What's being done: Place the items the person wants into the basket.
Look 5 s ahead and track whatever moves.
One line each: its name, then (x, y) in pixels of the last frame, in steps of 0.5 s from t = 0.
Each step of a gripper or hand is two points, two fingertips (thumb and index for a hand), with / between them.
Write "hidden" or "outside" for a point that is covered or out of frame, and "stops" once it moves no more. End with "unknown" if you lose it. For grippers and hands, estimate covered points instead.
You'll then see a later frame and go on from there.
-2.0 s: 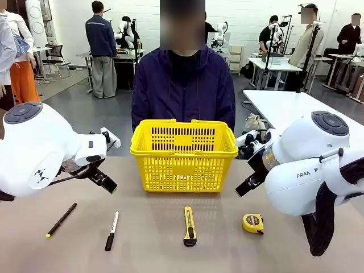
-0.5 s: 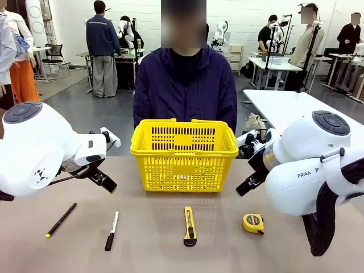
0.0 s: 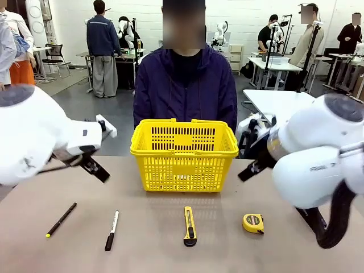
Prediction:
hand on the right: outside outside outside outside outside outside outside outside (241, 117)/(250, 119) (250, 121)/(259, 128) (248, 171)/(254, 189)
robot's left gripper: (106, 179)/(88, 164) (81, 133)/(59, 112) (83, 129)/(61, 107) (79, 117)/(65, 108) outside outside outside stops
robot's right gripper: (261, 163)/(241, 176) (308, 120)/(279, 138) (315, 119)/(285, 139) (311, 123)/(289, 137) outside outside outside stops

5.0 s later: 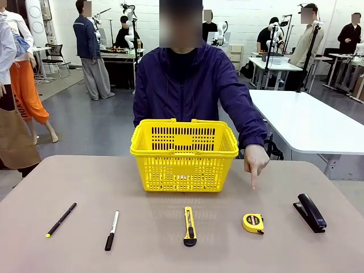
hand on the right: (248, 171)/(254, 189) (246, 168)/(254, 185) (247, 167)/(256, 184) (249, 167)/(257, 184) (250, 166)/(256, 184) (249, 165)/(256, 182) (250, 164)/(256, 180) (249, 160)/(254, 172) (249, 156)/(252, 164) outside outside
robot's right gripper: outside outside (363, 171)/(335, 166) (313, 187)/(279, 180) (303, 189)/(269, 183) (302, 188)/(269, 183) (289, 206)/(255, 202) (280, 221)/(248, 217) (275, 225)/(244, 220) (269, 230)/(239, 225) (269, 226)/(239, 222)

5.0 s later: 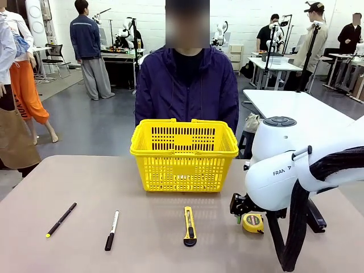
yellow tape measure: (253, 224) (253, 224) (253, 224) (253, 219) (254, 168) (249, 147) (248, 142) (248, 143) (217, 125) (210, 126) (203, 128)
robot's right gripper: (269, 226)/(239, 222) (266, 224)/(238, 220) (262, 224)/(242, 223) (261, 223)/(242, 221) (267, 173)/(243, 172) (260, 145)/(235, 144) (260, 143)/(235, 142) (260, 143)/(235, 142) (228, 126)/(208, 127) (212, 127)/(196, 128) (208, 129)/(192, 130)

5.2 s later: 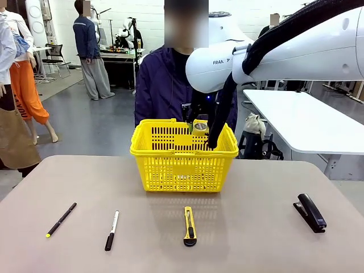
yellow tape measure: (200, 129) (200, 133) (198, 147) (196, 161) (193, 167) (193, 170) stops
robot's right gripper: (209, 129)/(192, 130) (209, 131)/(193, 132) (207, 144)/(192, 145) (204, 160)/(190, 162) (204, 165)/(188, 168) (205, 162)/(185, 165) (205, 158)/(184, 162) (217, 136)/(193, 140) (255, 145)/(226, 147) (261, 163)/(234, 162) (259, 163)/(232, 163)

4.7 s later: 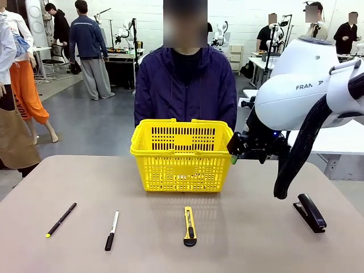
hand on the left: outside outside outside outside outside outside outside outside outside (98, 122)/(90, 123) (91, 140)/(82, 147)
robot's right gripper: (260, 163)/(233, 162) (259, 163)/(232, 163) (259, 163)/(233, 163) (259, 163)/(232, 163) (279, 155)/(257, 161) (341, 143)/(337, 147) (358, 148)/(356, 153) (355, 147)/(350, 154) stops

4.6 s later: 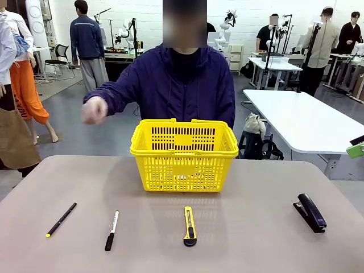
hand on the left: (98, 122)/(90, 123) (89, 145)/(80, 153) (80, 168)/(71, 182) (77, 173)/(68, 189) (78, 172)/(69, 187) (82, 169)/(72, 184) (86, 167)/(76, 180) (104, 159)/(96, 170) (124, 151)/(119, 158) (136, 146)/(133, 150) outside
robot's left gripper: outside outside outside (17, 139)/(2, 127) (45, 183)/(24, 172) (49, 186)/(26, 177) (50, 187)/(27, 177) (62, 198)/(42, 188) (71, 210)/(50, 198) (75, 214)/(54, 204) (77, 218)/(56, 207)

